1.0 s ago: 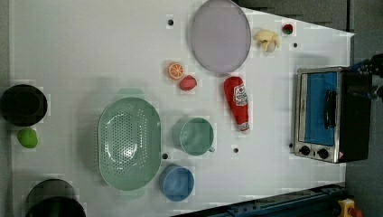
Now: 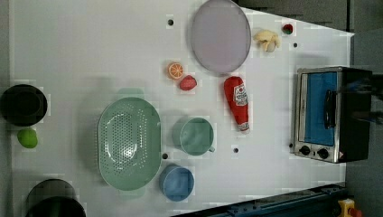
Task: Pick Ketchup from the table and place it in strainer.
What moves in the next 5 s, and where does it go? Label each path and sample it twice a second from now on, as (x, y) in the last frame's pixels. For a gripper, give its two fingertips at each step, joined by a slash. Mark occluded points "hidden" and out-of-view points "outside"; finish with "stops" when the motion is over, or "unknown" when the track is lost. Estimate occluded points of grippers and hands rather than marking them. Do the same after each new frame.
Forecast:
red ketchup bottle: (238, 102) (238, 102) (238, 102) (238, 102) (238, 101) (244, 102) (250, 103) (253, 105) (232, 112) (211, 120) (170, 132)
black robot gripper: (335, 92)/(351, 115) (278, 98)/(300, 109) (257, 92)/(280, 94) (237, 99)/(260, 99) (229, 110)/(243, 109) (235, 111)/(247, 111) (241, 113)/(252, 112) (243, 115)/(254, 114) (220, 124)/(231, 124) (196, 132)/(207, 133) (154, 143)/(168, 144)

